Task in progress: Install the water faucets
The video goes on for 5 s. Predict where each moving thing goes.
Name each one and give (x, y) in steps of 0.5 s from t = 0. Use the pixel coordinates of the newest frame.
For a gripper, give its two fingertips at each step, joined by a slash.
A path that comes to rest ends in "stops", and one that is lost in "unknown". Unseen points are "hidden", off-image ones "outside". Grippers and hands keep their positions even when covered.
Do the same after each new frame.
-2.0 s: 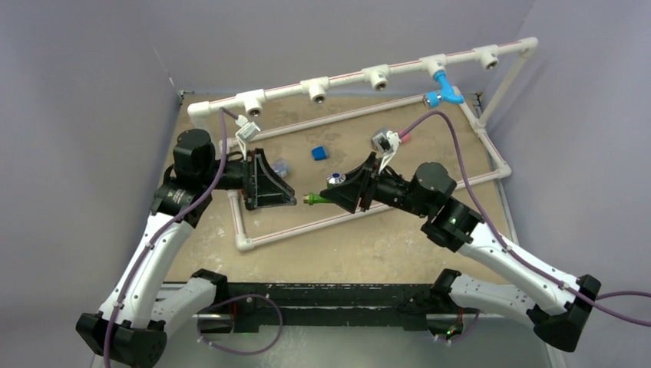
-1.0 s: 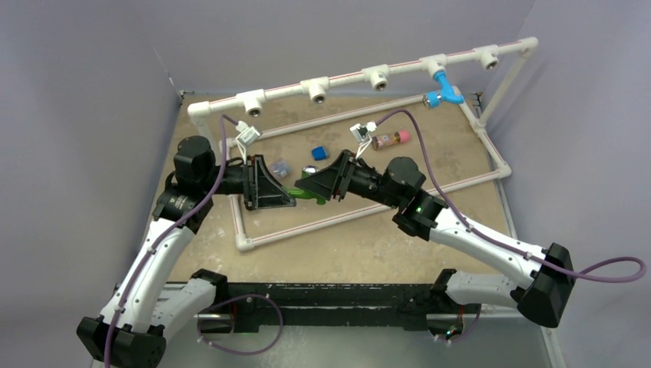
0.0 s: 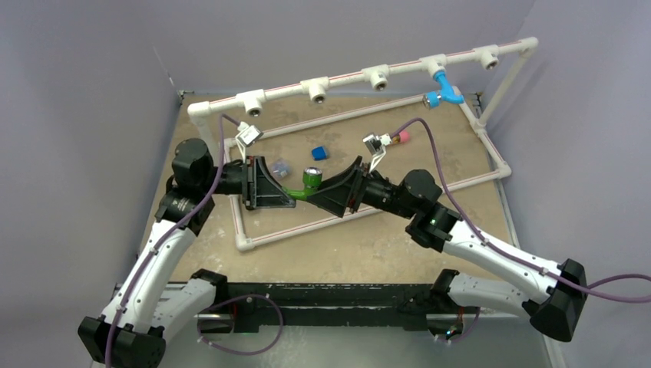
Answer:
green faucet: (306, 188) (306, 188) (309, 186) (316, 179) (323, 173) (335, 159) (353, 137) (356, 122) (344, 118) (337, 114) (336, 114)
robot's left gripper: (295, 199)/(294, 200) (294, 200)/(292, 202) (294, 199)/(292, 201) (293, 200)/(292, 202) (296, 192)/(294, 195) (292, 123)/(294, 125) (267, 55)/(269, 56) (243, 59)/(245, 59) (238, 63)/(240, 63) stops
robot's right gripper: (307, 195)/(313, 186) (309, 203)/(311, 191) (307, 202)/(309, 193) (307, 199)/(307, 195) (313, 194)/(314, 190) (340, 163)/(344, 159) (357, 143)/(364, 140) (354, 131)/(361, 128) (341, 128)/(348, 125) (334, 123)/(341, 120) (331, 123)/(338, 120)

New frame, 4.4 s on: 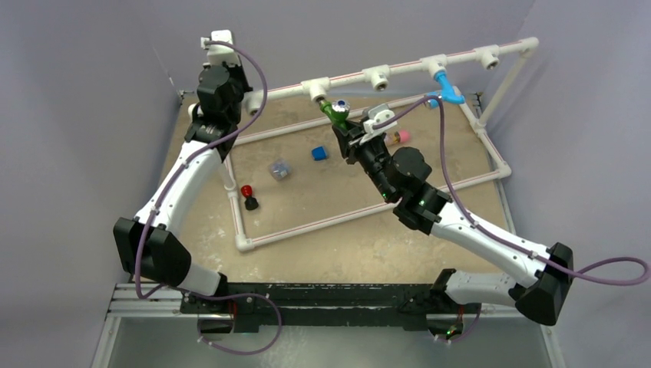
green faucet: (337, 115) (337, 113) (333, 115) (330, 114) (330, 112) (326, 113) (324, 113) (323, 111) (320, 114) (318, 119) (324, 113)
robot's right gripper: (335, 124)/(342, 120) (333, 121)/(340, 118) (329, 125)/(336, 122) (327, 123)/(334, 121) (329, 119)/(336, 117) (322, 122)/(329, 120) (320, 124)/(327, 123) (319, 121)/(327, 119) (319, 125)/(326, 121) (322, 129)/(328, 124) (330, 124)/(336, 119)

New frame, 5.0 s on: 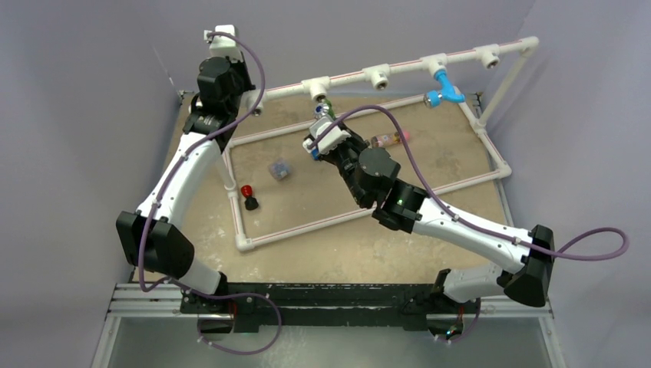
robot's right gripper: (331, 123)/(337, 119) (326, 123)/(332, 118) (327, 119)/(333, 114) (325, 118)/(331, 113) (323, 117)/(330, 113) (320, 115)/(328, 113) (321, 113)/(327, 113) (311, 122)/(316, 124) (315, 121)/(319, 124) (322, 121)/(327, 122) (324, 117)/(329, 118)

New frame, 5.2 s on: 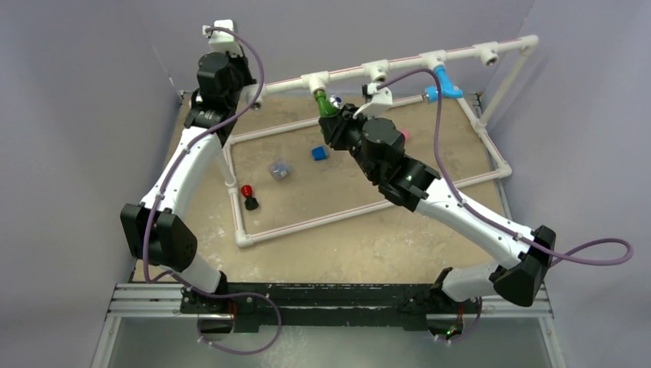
robot's right gripper: (324, 116)/(330, 116) (325, 111)/(332, 109) (323, 112)/(330, 110) (324, 112)/(329, 113) (321, 112)/(323, 115) (321, 110)/(323, 114) (318, 100)/(323, 107) (318, 102)/(320, 109) (315, 103)/(312, 113) (314, 96)/(307, 114) (312, 106)/(308, 125)

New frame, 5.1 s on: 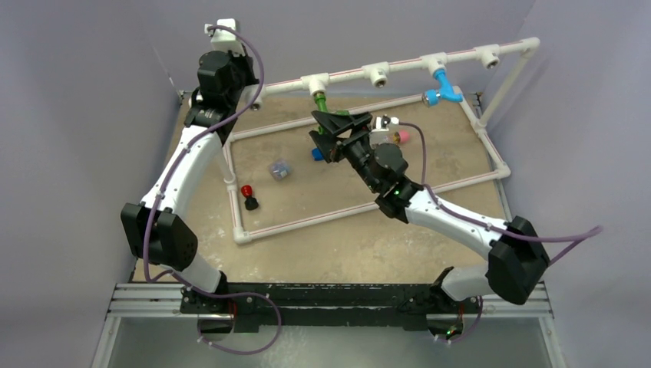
robot's right gripper: (314, 112)/(312, 130) (342, 132)/(353, 135) (356, 141)/(387, 116) (330, 145)/(350, 116) (320, 136)/(334, 114) (316, 123)/(323, 112) (320, 114)/(326, 110) (318, 113)/(326, 112) (318, 112)/(319, 116) (318, 112)/(316, 116) (313, 114)/(308, 127)

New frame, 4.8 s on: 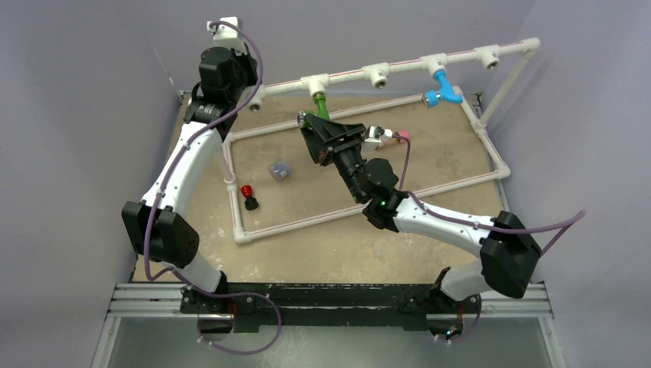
robot's right gripper: (308, 115)/(303, 127) (326, 120)/(321, 132) (340, 127)/(355, 127) (346, 132)/(373, 105) (319, 142)/(331, 111) (316, 133)/(326, 108) (312, 124)/(318, 111) (313, 117)/(320, 110) (316, 113)/(324, 113) (323, 114)/(323, 118) (322, 119)/(318, 124)

